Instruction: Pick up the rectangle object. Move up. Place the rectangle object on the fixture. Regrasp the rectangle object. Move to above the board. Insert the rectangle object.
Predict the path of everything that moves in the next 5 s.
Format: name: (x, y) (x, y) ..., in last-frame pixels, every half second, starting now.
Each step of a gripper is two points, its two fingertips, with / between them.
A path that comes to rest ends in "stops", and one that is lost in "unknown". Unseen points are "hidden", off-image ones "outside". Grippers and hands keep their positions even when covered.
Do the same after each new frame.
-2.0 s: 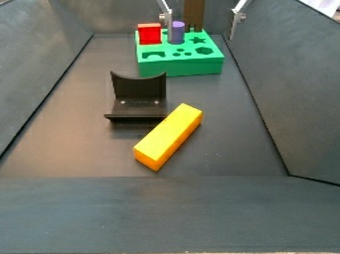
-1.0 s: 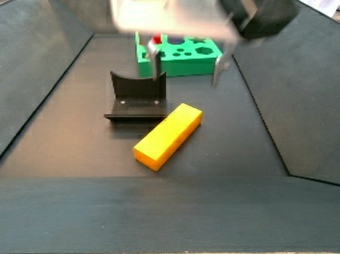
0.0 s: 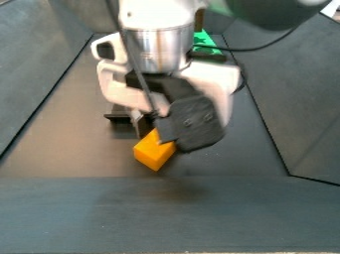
yellow rectangular block: (168, 136) (168, 136) (167, 135) (167, 133) (167, 127) (166, 110) (165, 88) (164, 60) (151, 40) (143, 31) (138, 24)
gripper: (145, 135)/(186, 147) (136, 146)/(174, 161) (147, 149)/(164, 156) (149, 147)/(166, 154) (149, 140)/(166, 148) (145, 123)/(164, 130) (143, 98)/(163, 106) (141, 67)/(165, 74) (135, 52)/(157, 54) (133, 42)/(153, 42) (124, 34)/(146, 35)

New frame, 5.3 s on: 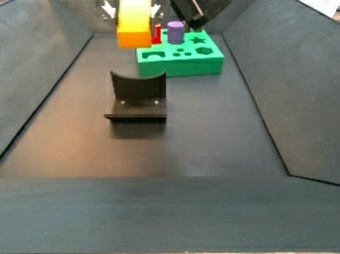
yellow rectangular block: (135, 20) (137, 37) (139, 62) (139, 68) (138, 74) (138, 79) stops
gripper: (124, 33)/(146, 33) (126, 44)/(147, 43) (130, 77)/(148, 77) (129, 101)/(146, 101) (119, 101)/(156, 100) (113, 80)/(154, 78) (108, 53)/(152, 51) (105, 5)/(150, 1) outside stops

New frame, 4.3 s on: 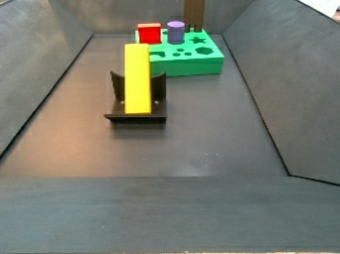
yellow rectangular block: (138, 79) (138, 79) (138, 79) (138, 79) (138, 79) (138, 79) (138, 79) (141, 73) (149, 53) (157, 25) (162, 4)
gripper: outside outside outside outside outside (114, 18)/(157, 16) (117, 51)/(156, 49) (130, 65)/(146, 64) (139, 39)/(157, 38) (145, 7)/(164, 7) outside

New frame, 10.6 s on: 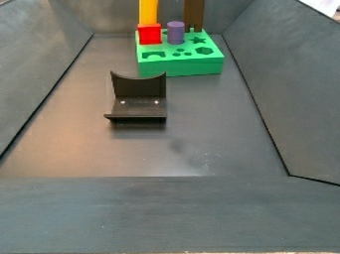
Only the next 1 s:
yellow rectangular block: (148, 4) (154, 13) (158, 18)
green board with holes: (179, 53) (183, 53) (186, 54)
gripper: outside outside (155, 7)/(168, 8)

